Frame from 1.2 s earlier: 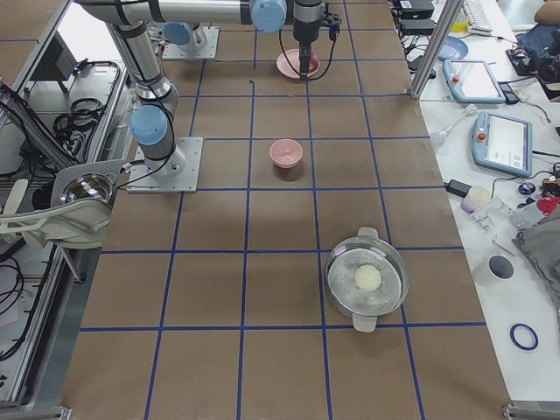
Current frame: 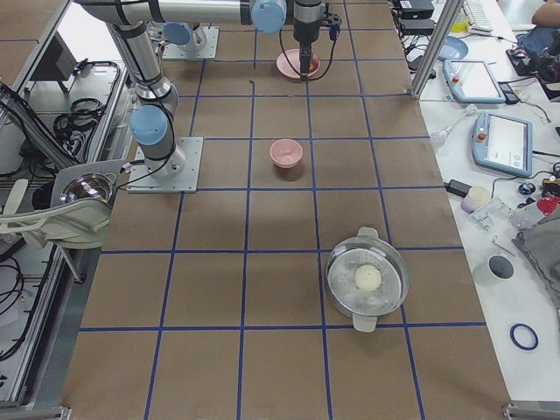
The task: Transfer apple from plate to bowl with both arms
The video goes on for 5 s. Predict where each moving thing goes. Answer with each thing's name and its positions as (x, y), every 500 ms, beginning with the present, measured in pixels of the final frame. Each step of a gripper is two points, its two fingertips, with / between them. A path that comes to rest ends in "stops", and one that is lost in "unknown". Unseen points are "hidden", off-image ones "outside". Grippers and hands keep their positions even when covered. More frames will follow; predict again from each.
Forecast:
red-yellow apple: (311, 62) (311, 62) (311, 62) hidden hidden hidden hidden hidden (311, 62) (311, 56) (310, 50)
pink bowl: (286, 153) (286, 153) (286, 153) (286, 153) (286, 153) (286, 153) (286, 153) (286, 153) (286, 153) (287, 140) (288, 128)
left gripper: (304, 80)/(304, 74) (304, 80)/(304, 75) (304, 80)/(304, 75) (305, 91)/(305, 86) (306, 112)/(307, 106) (308, 132)/(309, 126) (302, 146)/(304, 140) (295, 159)/(296, 154) (288, 171)/(289, 166) (289, 158)/(290, 153) (290, 143)/(291, 140)
right gripper: (310, 42)/(310, 35) (310, 43)/(310, 36) (310, 45)/(310, 38) (310, 49)/(310, 42) (310, 55)/(310, 48) (311, 62)/(311, 55) (311, 64)/(311, 57) (311, 66)/(311, 58) (311, 67)/(311, 59) (311, 61)/(311, 53) (311, 54)/(311, 46)

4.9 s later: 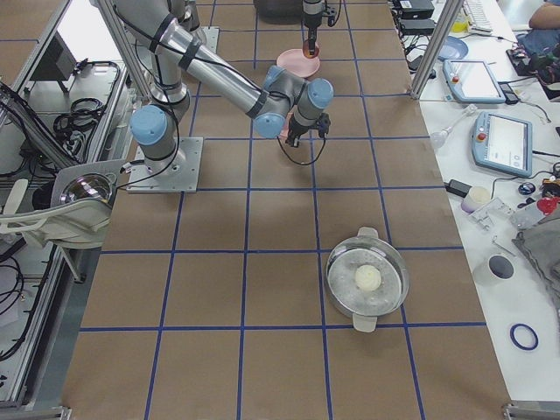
red-yellow apple: (311, 51) (309, 42) hidden hidden hidden (283, 85) (283, 91) (283, 99) stops
pink bowl: (288, 128) hidden hidden hidden (283, 102) stops
left gripper: (291, 145)/(291, 142) (289, 123)/(289, 119) (290, 115)/(291, 111) (293, 116)/(294, 111) (295, 116)/(297, 111) (303, 113)/(304, 108) (304, 102)/(304, 97) (303, 89)/(303, 84) (302, 82)/(302, 77) (301, 76)/(301, 71) (301, 73)/(301, 67)
right gripper: (312, 55)/(312, 47) (310, 47)/(310, 39) (305, 49)/(304, 41) (297, 57)/(296, 50) (289, 65)/(289, 58) (284, 84)/(284, 77) (283, 94)/(283, 87) (283, 102)/(283, 95) outside outside outside

